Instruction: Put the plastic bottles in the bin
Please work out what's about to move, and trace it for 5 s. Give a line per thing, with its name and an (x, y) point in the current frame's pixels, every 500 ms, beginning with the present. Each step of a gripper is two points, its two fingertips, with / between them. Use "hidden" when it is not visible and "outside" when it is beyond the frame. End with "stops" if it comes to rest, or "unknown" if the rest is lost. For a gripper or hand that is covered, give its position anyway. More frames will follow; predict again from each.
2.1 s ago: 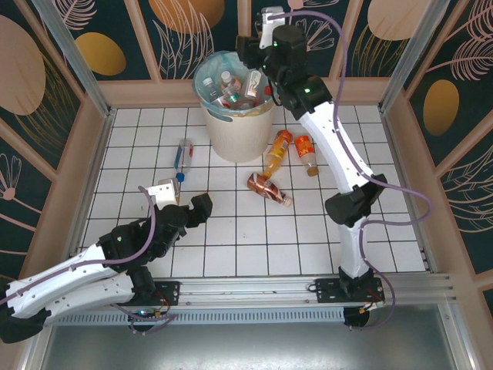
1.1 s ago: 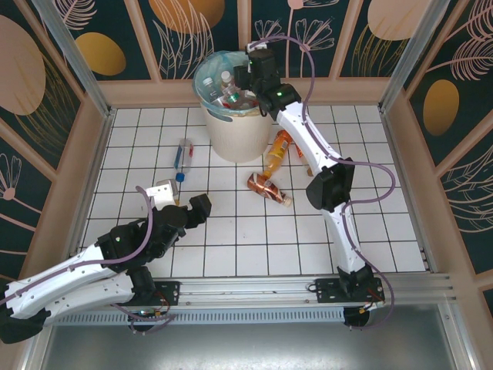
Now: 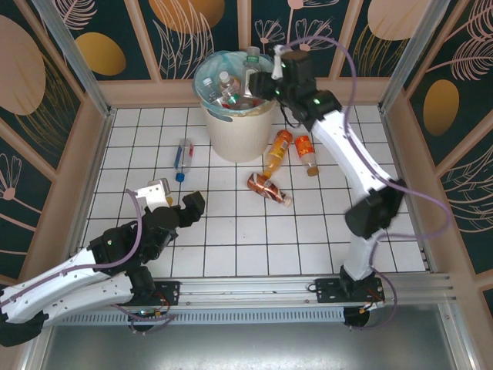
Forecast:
brown coffee bottle: (268, 189) (268, 189) (268, 189) (265, 190) (261, 191) (259, 177) (248, 135) (238, 93) (231, 75) (230, 87) (228, 100)
robot's left gripper: (172, 197)/(196, 191) (194, 194)/(222, 193) (215, 196)/(242, 197) (202, 202)/(227, 198) (192, 204)/(216, 199) (187, 203)/(211, 197) (184, 199)/(207, 193) (180, 197)/(203, 190) stops
robot's right gripper: (245, 81)/(259, 74) (276, 147)/(292, 135) (253, 195)/(266, 180) (247, 199)/(259, 183) (246, 198)/(254, 186) (245, 184)/(252, 171) (233, 143)/(241, 128) (222, 90)/(232, 77) (215, 80)/(225, 67) (218, 92)/(232, 73) (209, 79)/(219, 64)

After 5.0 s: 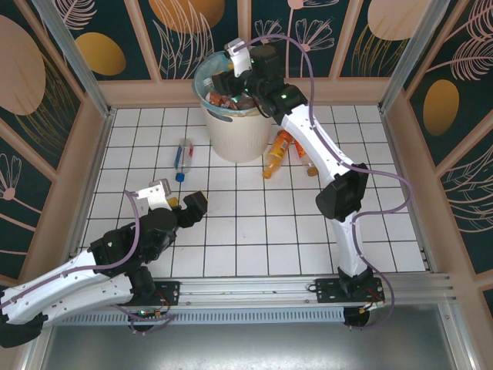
clear bottle with red-orange label: (307, 154) (307, 154) (307, 154) (307, 154) (307, 154) (304, 156) (310, 159) (320, 145) (293, 124) (266, 103) (253, 95)
robot's left gripper: (177, 198)/(199, 191) (170, 198)/(194, 190) (192, 188)/(220, 185) (248, 170)/(277, 173) (271, 177)/(298, 182) (272, 181)/(298, 187) (274, 180)/(299, 186) (259, 173)/(284, 176) (220, 175)/(244, 174) (195, 178)/(220, 175) (184, 179)/(208, 175)
robot's right gripper: (209, 78)/(219, 64) (211, 89)/(223, 75) (290, 105)/(310, 96) (306, 131)/(326, 125) (295, 143)/(312, 139) (290, 149)/(302, 145) (297, 152)/(309, 148) (303, 135)/(316, 130) (277, 119)/(291, 110) (245, 104)/(257, 90) (232, 74)/(245, 62)

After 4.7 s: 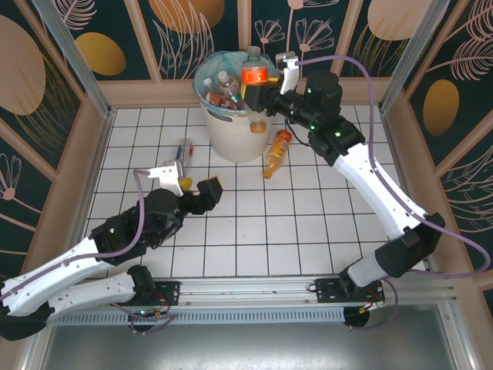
orange juice bottle: (277, 153) (277, 153) (277, 153) (277, 153) (277, 153) (277, 153) (277, 153) (277, 153) (277, 153) (279, 156) (286, 136)
robot's left gripper: (191, 179)/(216, 176) (179, 180)/(202, 176) (170, 183)/(193, 177) (169, 183)/(193, 178) (170, 185)/(194, 180) (170, 185)/(195, 179) (189, 184)/(219, 182) (222, 181)/(251, 184) (229, 182)/(258, 186) (221, 182)/(249, 184) (193, 183)/(220, 181)
robot's right gripper: (237, 92)/(249, 79) (230, 68)/(244, 57) (237, 61)/(256, 51) (239, 61)/(255, 53) (233, 80)/(243, 74) (229, 71)/(246, 60) (294, 101)/(315, 95) (291, 132)/(310, 131) (274, 132)/(291, 133) (275, 137)/(286, 138) (289, 108)/(303, 108)

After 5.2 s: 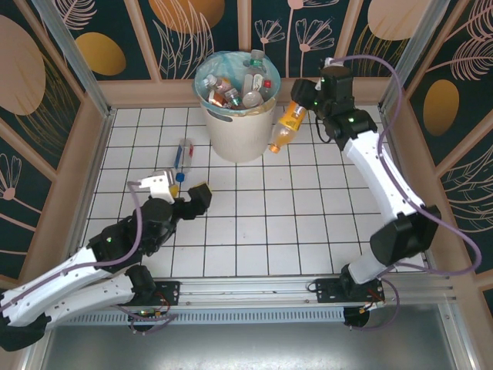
orange juice bottle: (290, 121) (249, 75) (240, 77) (232, 79) (233, 80) (237, 81) stops
robot's left gripper: (178, 186)/(204, 182) (170, 189)/(197, 184) (174, 184)/(201, 180) (175, 184)/(203, 180) (177, 184)/(205, 180) (177, 185)/(205, 181) (159, 169)/(189, 162) (146, 150)/(175, 141) (164, 155)/(187, 149) (169, 152)/(187, 148) (176, 157)/(188, 155)
robot's right gripper: (289, 86)/(306, 83) (241, 40)/(262, 30) (209, 39)/(229, 25) (215, 60)/(238, 44) (221, 69)/(235, 58) (229, 74)/(247, 63) (238, 68)/(261, 55) (269, 143)/(290, 131) (273, 172)/(292, 161) (273, 175)/(291, 164) (272, 176)/(290, 165)

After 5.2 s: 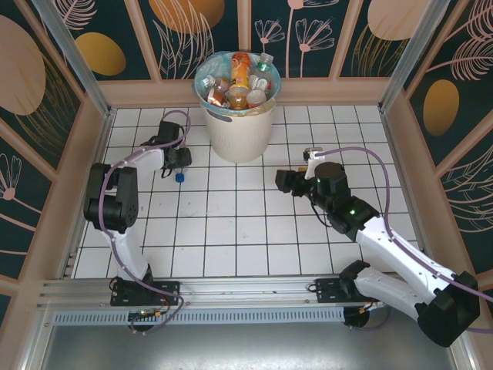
clear bottle with blue cap: (180, 158) (153, 103) (194, 63) (220, 75) stops
robot's left gripper: (173, 158)/(185, 156) (144, 109)/(159, 103) (192, 45)/(208, 42) (206, 66)/(229, 63) (210, 64)/(223, 62) (213, 70)/(225, 68) (195, 50)/(213, 45) (127, 128)/(153, 120) (122, 197)/(150, 185) (120, 195)/(148, 185) (130, 179)/(159, 175)
robot's right gripper: (271, 177)/(289, 166) (273, 175)/(291, 164) (274, 174)/(292, 163) (274, 176)/(293, 166) (273, 177)/(292, 166) (272, 176)/(289, 165) (272, 169)/(290, 158) (295, 143)/(325, 132) (320, 165)/(347, 161) (315, 171)/(341, 164) (323, 170)/(349, 164)

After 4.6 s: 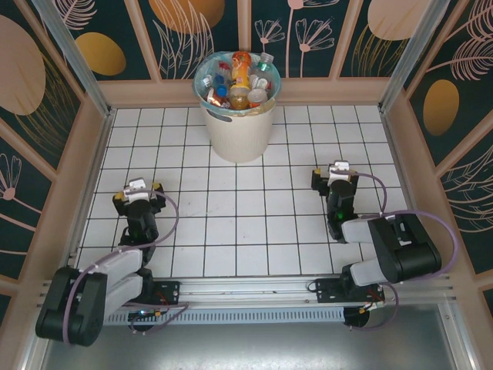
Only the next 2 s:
robot's left gripper: (123, 191)/(151, 182) (130, 176)/(159, 172) (137, 171)/(164, 168) (133, 166)/(160, 162) (133, 166)/(160, 162)
robot's right gripper: (314, 171)/(340, 164) (328, 169)/(355, 164) (326, 170)/(353, 163) (329, 168)/(357, 163) (329, 168)/(357, 163)

